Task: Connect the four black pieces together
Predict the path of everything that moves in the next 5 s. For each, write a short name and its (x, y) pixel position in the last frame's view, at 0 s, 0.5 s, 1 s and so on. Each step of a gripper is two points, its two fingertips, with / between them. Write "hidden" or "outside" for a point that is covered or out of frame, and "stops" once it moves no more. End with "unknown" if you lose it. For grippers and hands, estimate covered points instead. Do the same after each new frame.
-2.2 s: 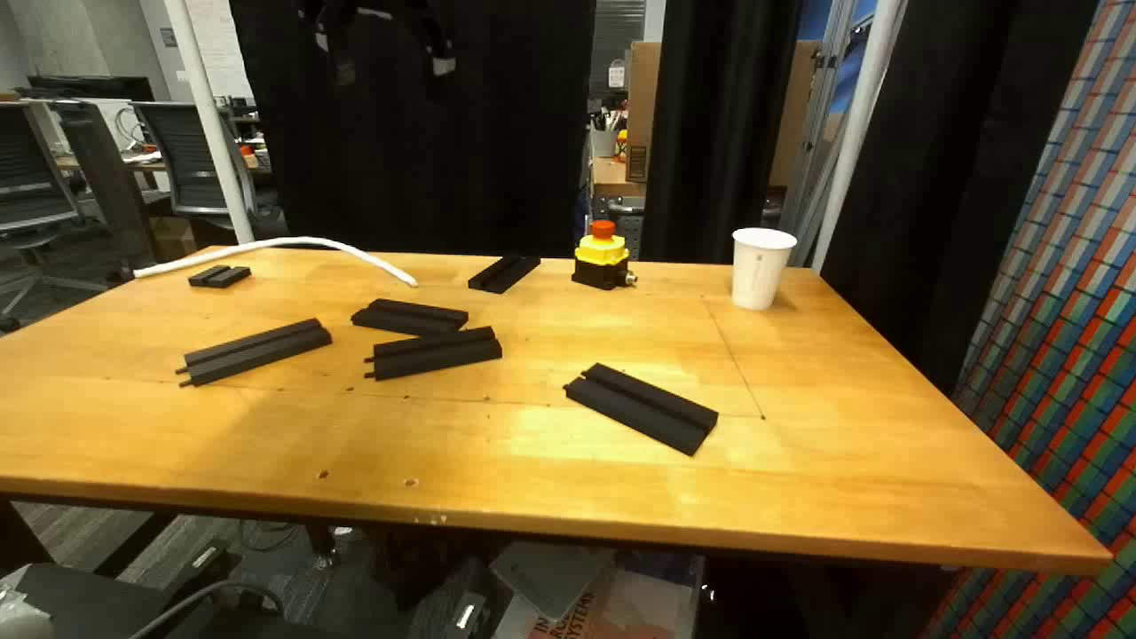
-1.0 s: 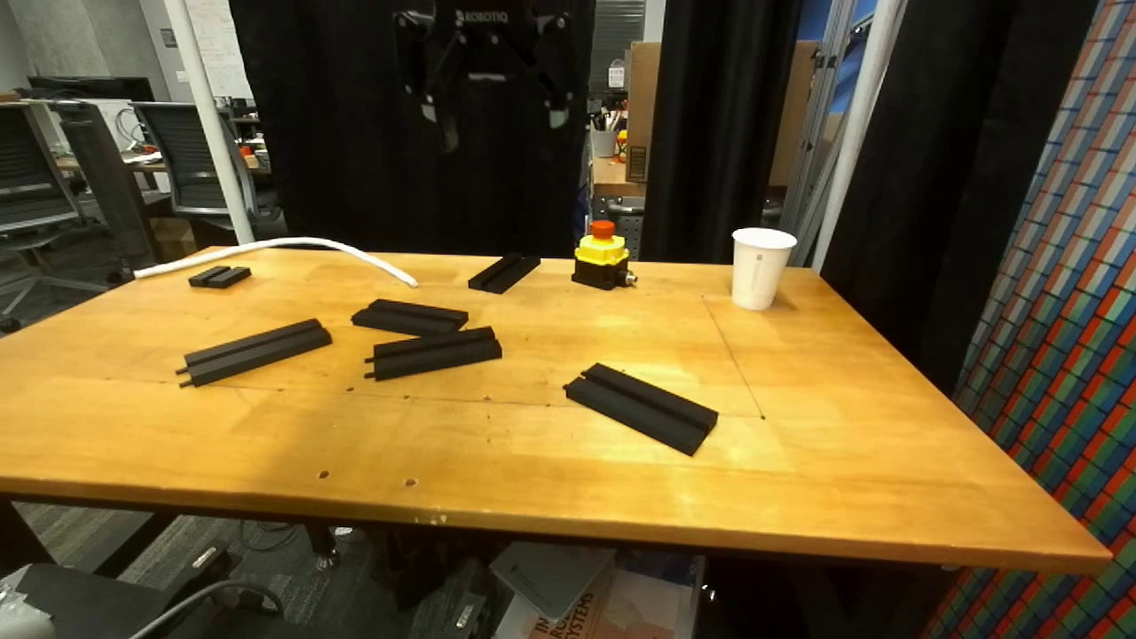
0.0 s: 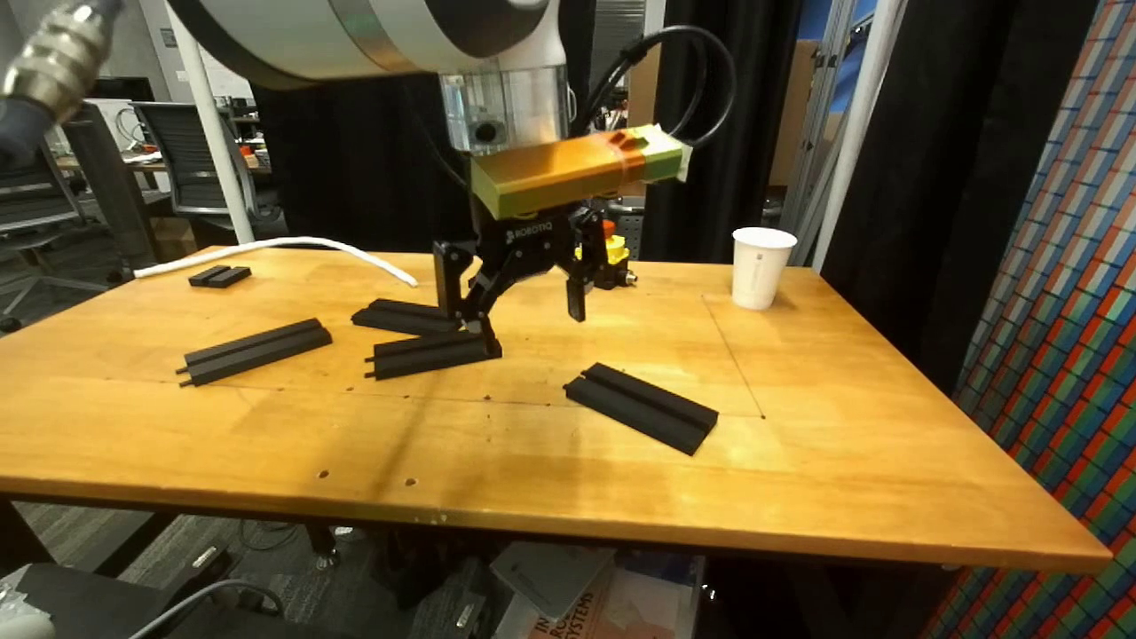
black track piece: (643, 408) (643, 408) (643, 408) (643, 408) (647, 411) (652, 414) (657, 417) (657, 417) (665, 412) (676, 395) (687, 373)
gripper: (577, 318)/(497, 351) (592, 336)/(544, 385) (623, 345)/(593, 399) (659, 361)/(624, 409) (684, 376)/(646, 420) (697, 390)/(656, 429) (693, 397)/(648, 429) (689, 407)/(642, 436) (689, 410)/(649, 431) (702, 394)/(668, 416) (704, 364)/(684, 392)

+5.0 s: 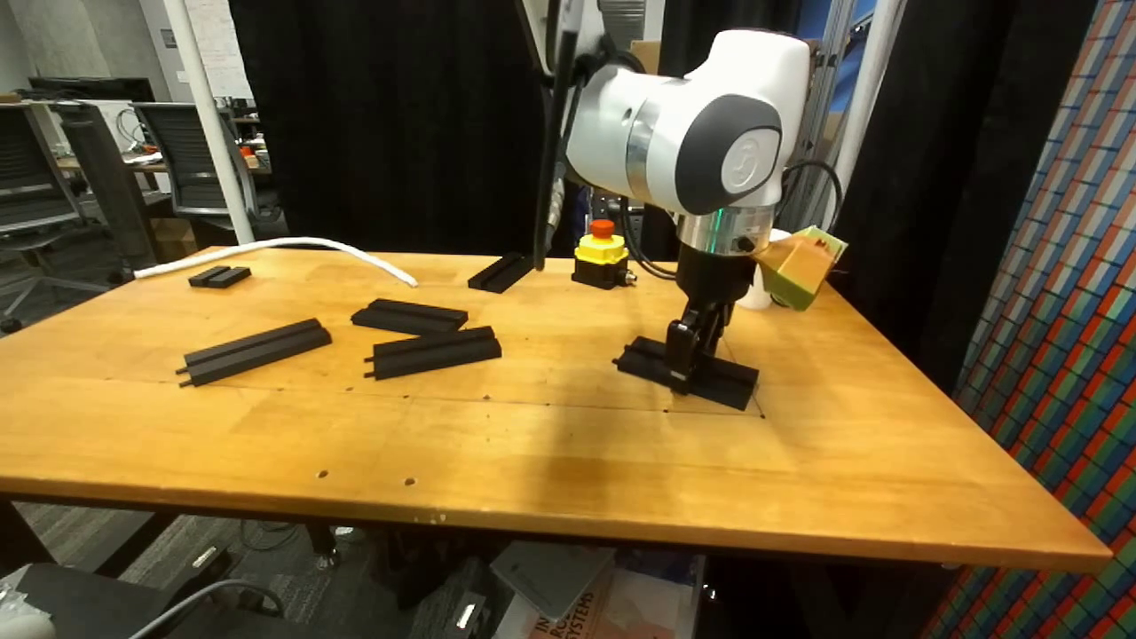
black track piece: (687, 373) (685, 359) (702, 354) (720, 351) (731, 350) stops
gripper: (704, 364)/(684, 392) (700, 350)/(690, 378) (712, 347)/(711, 374) (729, 344)/(733, 371) (745, 342)/(751, 371) (757, 331)/(764, 367) (701, 294)/(700, 327) (569, 296)/(557, 329) (472, 317)/(461, 357) (428, 324)/(423, 367) (401, 331)/(400, 372)

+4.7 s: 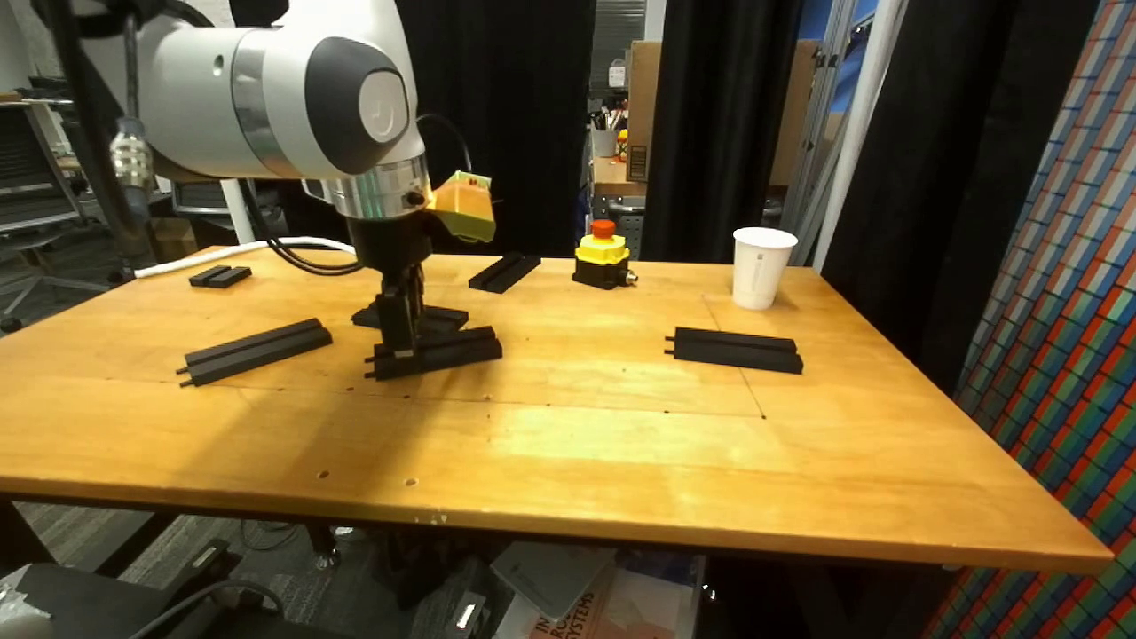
black track piece: (435, 353) (435, 353) (435, 353) (435, 353) (435, 353) (438, 351) (463, 348) (520, 327) (562, 316) (582, 320) (605, 325)
gripper: (418, 325)/(414, 368) (400, 335)/(402, 376) (402, 338)/(411, 376) (412, 327)/(422, 363) (421, 337)/(431, 372) (429, 344)/(437, 371) (454, 339)/(462, 365) (524, 320)/(530, 345) (552, 302)/(553, 325) (574, 309)/(570, 331) (605, 317)/(600, 339)

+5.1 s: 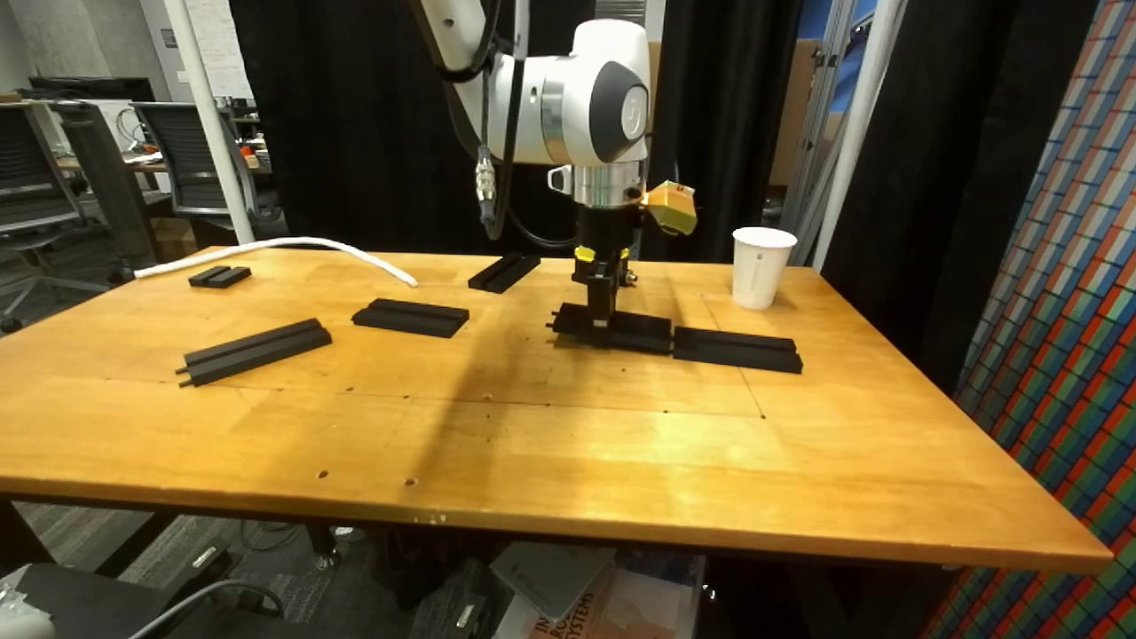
black track piece: (735, 350) (738, 350) (740, 350) (743, 351) (748, 351) (749, 351) (751, 351) (756, 351) (762, 351) (773, 353) (779, 353)
black track piece: (612, 327) (617, 333) (619, 334) (623, 330) (628, 330) (628, 329) (630, 328) (636, 330) (642, 332) (649, 339) (654, 341)
gripper: (609, 319)/(605, 341) (615, 326)/(610, 348) (616, 326)/(611, 348) (620, 322)/(615, 345) (624, 323)/(619, 345) (624, 321)/(620, 344) (625, 321)/(621, 343) (631, 325)/(627, 348) (637, 325)/(633, 347) (644, 332)/(642, 355) (647, 334)/(646, 357)

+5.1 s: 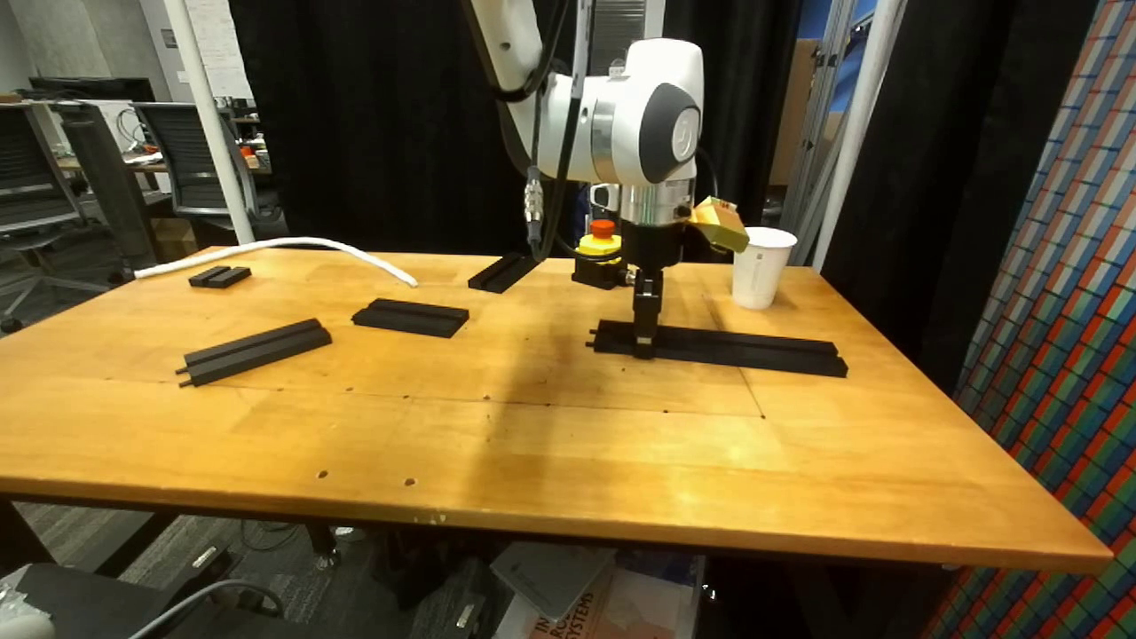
black track piece: (412, 318) (412, 318) (412, 318) (412, 318) (412, 318) (412, 318) (412, 318) (412, 318) (412, 318) (412, 318) (443, 318)
gripper: (647, 334)/(647, 357) (652, 323)/(648, 354) (624, 285)/(605, 312) (528, 288)/(492, 311) (454, 289)/(414, 313) (437, 290)/(399, 318) (429, 297)/(393, 327) (430, 306)/(397, 335) (437, 302)/(406, 331) (442, 307)/(413, 335) (445, 309)/(424, 330)

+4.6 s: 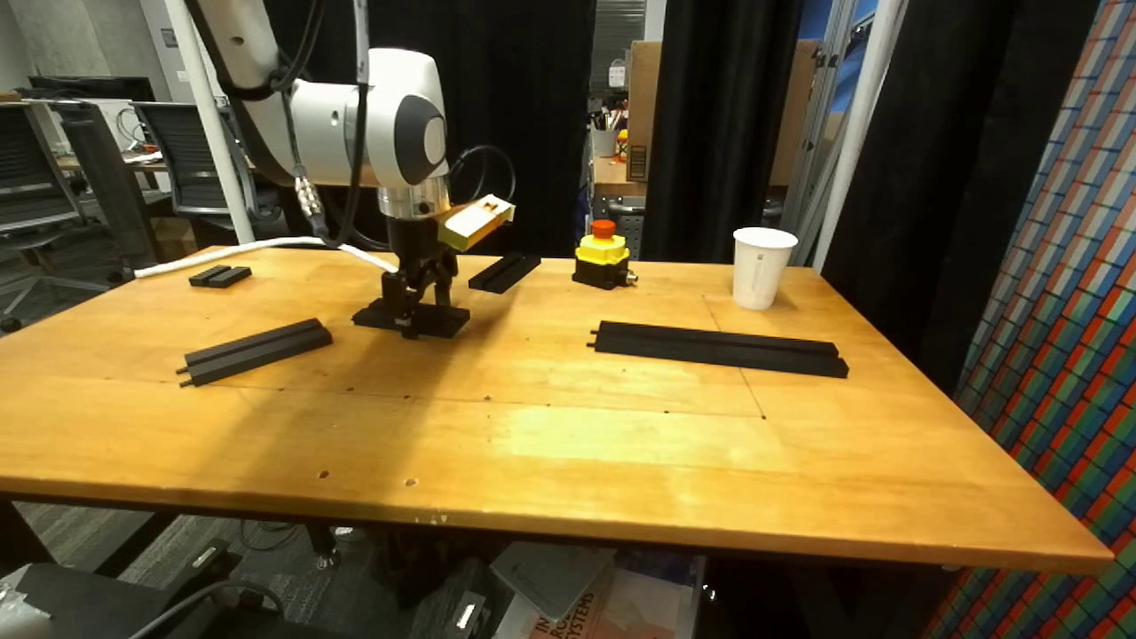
black track piece: (412, 318) (451, 318) (491, 319) (528, 320) (536, 325) (544, 326) stops
gripper: (443, 309)/(413, 337) (448, 308)/(427, 329) (497, 311)/(477, 332) (557, 316)/(540, 338) (564, 319)/(550, 340) (571, 321)/(559, 343) stops

